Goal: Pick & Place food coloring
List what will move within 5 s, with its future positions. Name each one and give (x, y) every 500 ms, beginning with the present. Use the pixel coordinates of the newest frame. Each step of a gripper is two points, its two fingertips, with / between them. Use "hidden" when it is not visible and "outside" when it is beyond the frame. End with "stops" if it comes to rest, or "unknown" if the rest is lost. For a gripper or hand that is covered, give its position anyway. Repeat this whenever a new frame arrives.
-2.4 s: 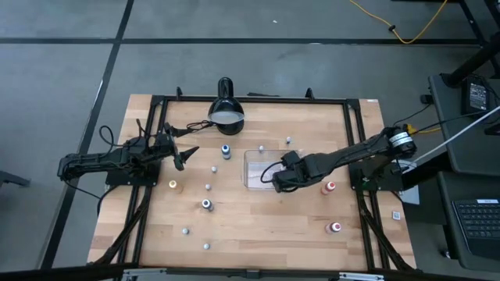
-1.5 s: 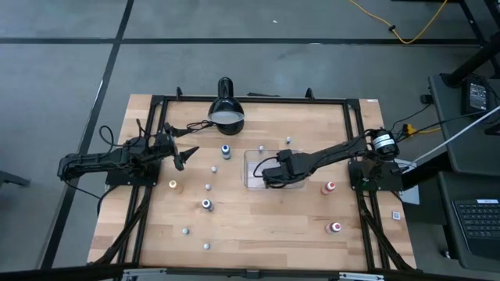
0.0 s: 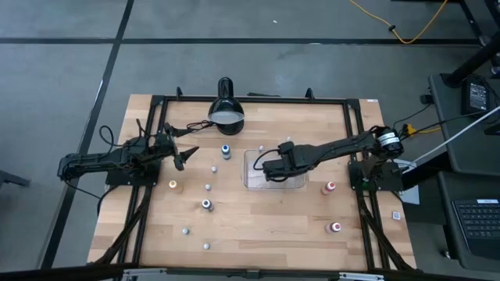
robot's right gripper: (283, 166)/(291, 164) (279, 147)/(286, 143) (285, 128)/(295, 118) (287, 123)/(299, 117) (285, 133)/(297, 130) (283, 141)/(294, 137) (282, 142)/(293, 138) (285, 140)/(290, 139) stops

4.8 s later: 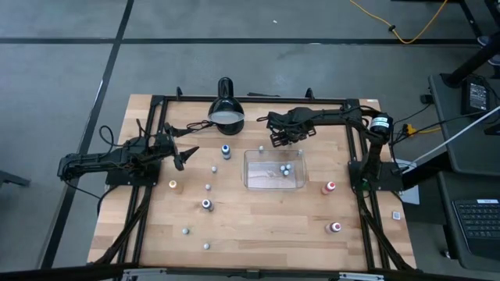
robot's right gripper: (287, 141)/(295, 139) (289, 140)/(292, 139) (288, 132)/(291, 130) (282, 135)/(285, 134) (285, 164)/(288, 162) (283, 164)/(287, 163) (280, 163)/(284, 162) (282, 161)/(285, 160) (283, 162)/(287, 161) stops

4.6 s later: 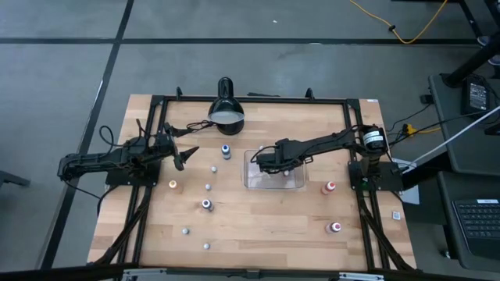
robot's right gripper: (287, 163)/(291, 162) (286, 162)/(291, 160) (279, 161)/(290, 158) (280, 148)/(292, 145) (302, 138)/(313, 137) (298, 140)/(309, 139) (296, 149)/(307, 150) (293, 151)/(304, 152) (293, 152)/(303, 153) (296, 153)/(301, 153) (298, 148)/(300, 148)

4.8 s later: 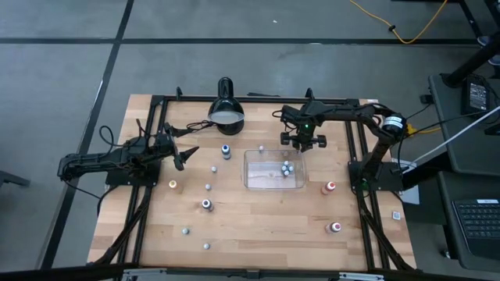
small pale blue ball: (300, 151) hidden hidden hidden hidden hidden hidden hidden hidden (291, 175) (291, 175)
robot's right gripper: (298, 152)/(300, 153) (295, 140)/(298, 140) (287, 132)/(289, 131) (287, 155)/(290, 154) (293, 174)/(295, 173) (293, 181)/(296, 180) (290, 177)/(292, 176) (290, 177)/(294, 176) (289, 177)/(295, 175) (286, 163)/(292, 161) (273, 140)/(285, 137)

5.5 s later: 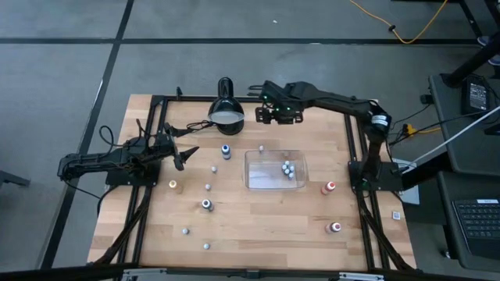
robot's right gripper: (266, 124)/(278, 124) (262, 136)/(274, 137) (256, 144)/(267, 144) (255, 149)/(266, 148) (256, 151)/(265, 150) (257, 150)/(265, 150) (257, 152)/(264, 151) (257, 151)/(264, 150) (257, 151)/(264, 150) (258, 150)/(262, 150) (267, 146)/(271, 145)

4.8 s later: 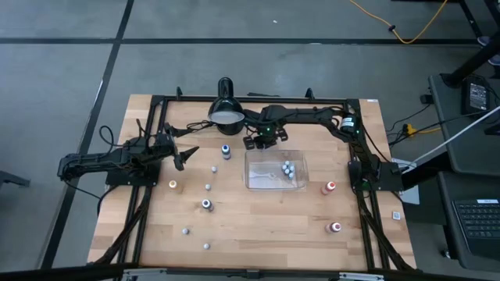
robot's right gripper: (261, 149)/(264, 148) (271, 136)/(275, 135) (275, 132)/(278, 131) (279, 161)/(283, 160) (278, 173)/(282, 172) (278, 172)/(282, 171) (278, 175)/(282, 173) (277, 175)/(284, 173) (275, 168)/(282, 166) (275, 162)/(284, 158) (296, 172)/(308, 161)

